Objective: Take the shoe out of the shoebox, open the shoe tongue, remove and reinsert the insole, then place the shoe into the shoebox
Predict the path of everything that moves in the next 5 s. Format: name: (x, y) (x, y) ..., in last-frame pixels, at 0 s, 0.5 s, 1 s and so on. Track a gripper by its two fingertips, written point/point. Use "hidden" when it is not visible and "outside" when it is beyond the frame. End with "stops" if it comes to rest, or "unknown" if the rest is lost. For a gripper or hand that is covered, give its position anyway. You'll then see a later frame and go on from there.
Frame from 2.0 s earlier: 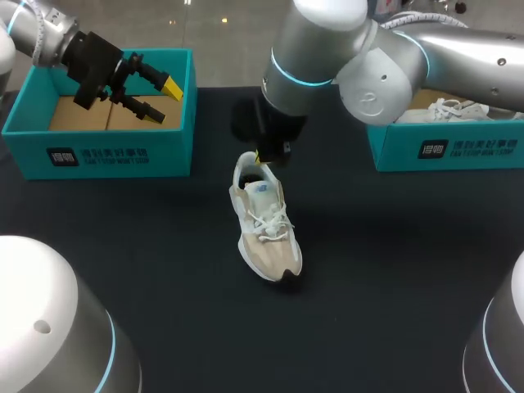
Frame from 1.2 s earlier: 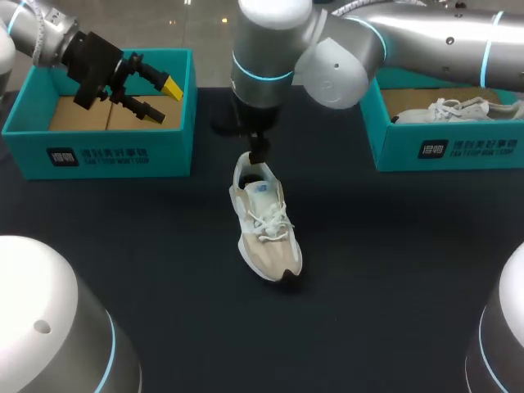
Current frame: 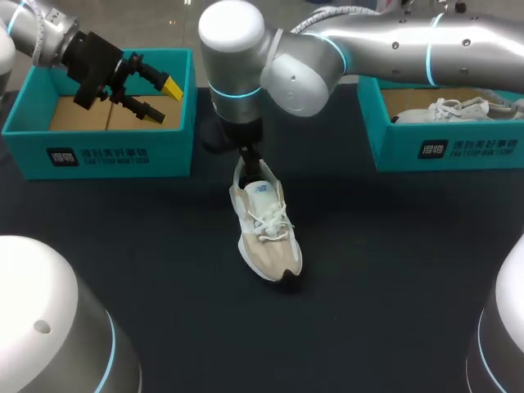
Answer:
beige and white sneaker: (265, 219) (266, 214) (269, 202) (284, 160) (304, 141) (326, 131) (347, 121) (372, 109) (378, 104) (441, 75) (454, 63)
right gripper: (255, 185)/(246, 163) (252, 175)/(250, 167) (253, 165)/(250, 158) (263, 122)/(259, 115) (283, 102)/(280, 95) (308, 90)/(306, 83) (332, 79)/(331, 71) (362, 68)/(361, 60) (368, 63)/(368, 56) (422, 36)/(420, 29) (433, 26)/(432, 19)

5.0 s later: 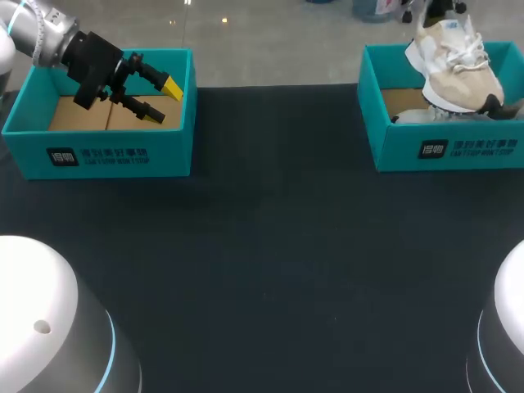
beige and white sneaker: (454, 62) (476, 54) (482, 52) (486, 51) (463, 44) (451, 33) (455, 40) (454, 41) (449, 52) (447, 66) (444, 78)
right gripper: (434, 25)/(432, 18) (458, 19)/(458, 12) (478, 18)/(479, 11) (496, 17)/(500, 11) (500, 18)/(507, 13) (505, 21)/(513, 20) (510, 33)/(518, 33) (511, 35)/(519, 35) (507, 46)/(517, 46) (503, 58)/(515, 59) (499, 70)/(511, 71)

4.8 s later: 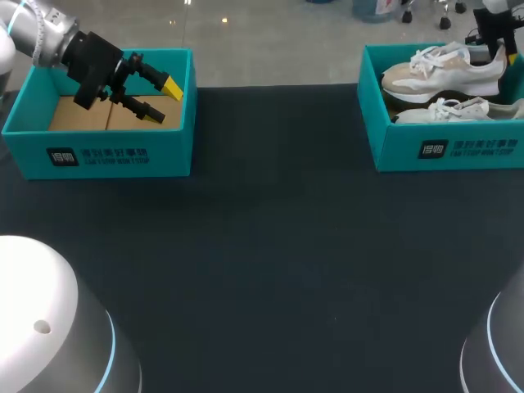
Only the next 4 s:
beige and white sneaker: (444, 74) (444, 84) stops
left gripper: (180, 100)/(161, 124) (180, 100)/(161, 124) (180, 100)/(161, 124) (180, 100)/(161, 124) (180, 100)/(161, 124) (180, 100)/(161, 124) (200, 80)/(176, 112) (203, 62)/(185, 106) (201, 52)/(189, 103)
right gripper: (500, 65)/(512, 66) (498, 79)/(509, 79) (496, 86)/(510, 87) (485, 71)/(518, 66) (479, 58)/(522, 49) (486, 63)/(522, 55) (493, 66)/(522, 59) (497, 68)/(522, 62) (499, 70)/(522, 64)

